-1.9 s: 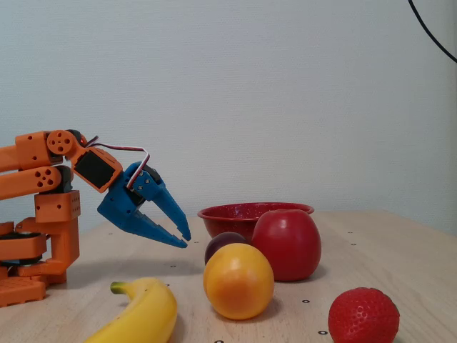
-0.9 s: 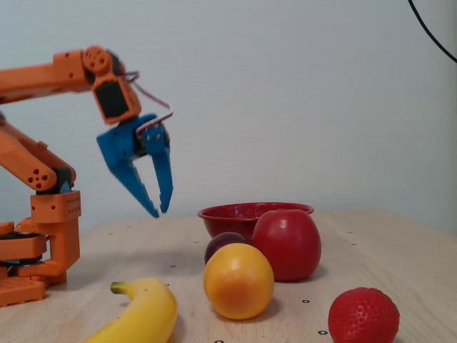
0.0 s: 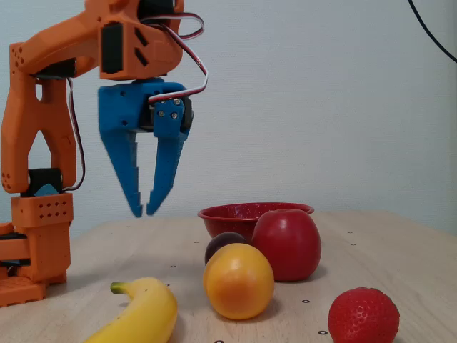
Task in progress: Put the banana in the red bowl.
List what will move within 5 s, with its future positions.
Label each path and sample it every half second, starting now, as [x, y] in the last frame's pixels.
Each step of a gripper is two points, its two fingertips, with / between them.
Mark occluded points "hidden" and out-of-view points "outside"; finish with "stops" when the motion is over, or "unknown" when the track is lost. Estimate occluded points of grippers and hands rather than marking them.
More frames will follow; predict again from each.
yellow banana: [139, 317] [139, 317] [139, 317] [139, 317] [139, 317] [139, 317] [139, 317] [136, 318] [126, 316] [112, 310] [149, 232]
blue robot gripper: [138, 217]/[149, 214] [99, 242]/[235, 201] [79, 289]/[220, 257] [85, 307]/[232, 264] [91, 324]/[243, 272] [96, 337]/[248, 285] [96, 338]/[223, 314] [99, 336]/[196, 336] [100, 328]/[172, 339] [94, 317]/[155, 332] [133, 240]/[195, 254]

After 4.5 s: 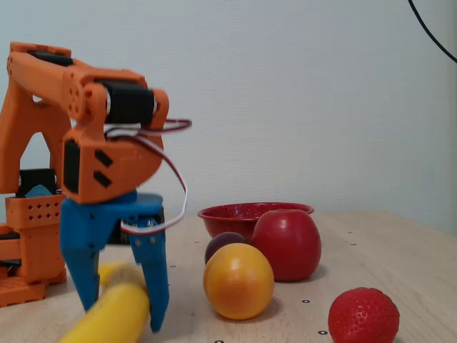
yellow banana: [112, 310] [149, 232] [184, 165] [209, 139] [226, 155] [234, 186] [241, 199] [250, 204] [237, 197] [249, 203] [249, 202]
blue robot gripper: [94, 317]/[155, 332] [133, 240]/[195, 254] [172, 175]/[229, 183] [208, 154]/[240, 138] [225, 171]/[248, 151] [232, 201]/[255, 182] [244, 194]/[260, 184] [245, 155]/[252, 150] [222, 152]/[228, 146] [196, 197]/[201, 191] [195, 213]/[198, 207]

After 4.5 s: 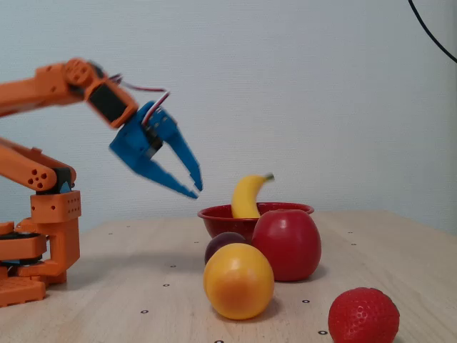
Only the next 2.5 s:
blue robot gripper: [196, 197]/[201, 191] [195, 213]/[198, 207] [193, 229]/[196, 222] [191, 243]/[193, 236] [186, 248]/[189, 241] [184, 251]/[186, 244]

